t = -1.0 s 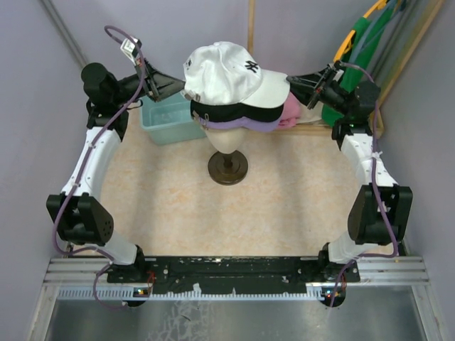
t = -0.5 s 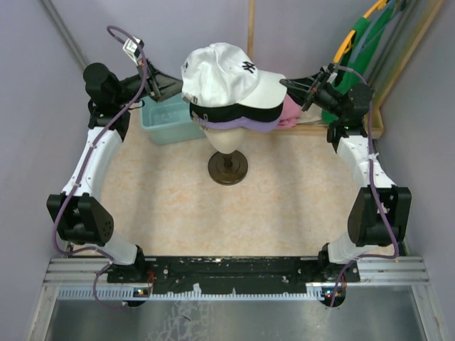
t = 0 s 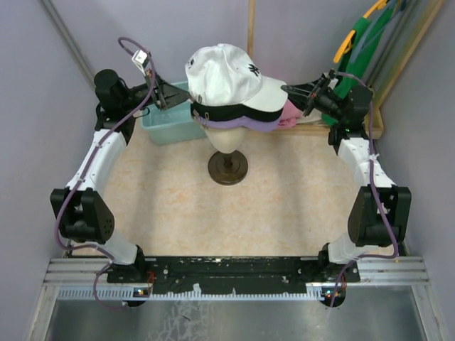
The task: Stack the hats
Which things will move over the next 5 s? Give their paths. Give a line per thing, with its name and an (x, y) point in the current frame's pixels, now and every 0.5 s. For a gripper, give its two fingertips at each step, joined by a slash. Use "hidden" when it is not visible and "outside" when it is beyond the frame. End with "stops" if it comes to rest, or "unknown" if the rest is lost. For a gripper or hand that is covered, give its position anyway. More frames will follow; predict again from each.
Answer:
robot's left gripper: (193, 95)/(193, 95) (194, 102)/(194, 102) (186, 104)/(186, 104) (181, 103)/(181, 103) (192, 111)/(192, 111) (197, 105)/(197, 105) (192, 97)/(192, 97) (172, 75)/(172, 73) (175, 81)/(175, 79) (177, 82)/(176, 80) (180, 85)/(181, 84)
robot's right gripper: (281, 89)/(281, 89) (279, 99)/(279, 99) (280, 96)/(280, 96) (280, 99)/(280, 99) (278, 98)/(278, 98) (280, 105)/(280, 105) (282, 101)/(282, 101) (284, 95)/(284, 95) (285, 88)/(286, 92) (291, 88)/(293, 94) (293, 92)/(295, 98)

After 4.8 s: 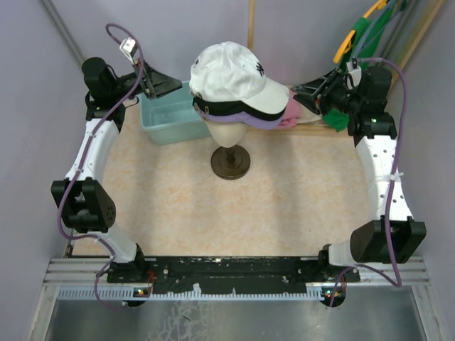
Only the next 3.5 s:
robot's left gripper: (181, 84)/(180, 82) (166, 110)/(171, 109) (140, 130)/(160, 125) (146, 168)/(166, 167) (144, 174)/(165, 175) (144, 160)/(165, 163) stops
robot's right gripper: (292, 89)/(294, 95) (300, 126)/(307, 131) (296, 166)/(318, 174) (295, 167)/(318, 173) (303, 169)/(328, 173) (301, 178)/(325, 178) (304, 162)/(328, 163) (302, 163)/(326, 163)

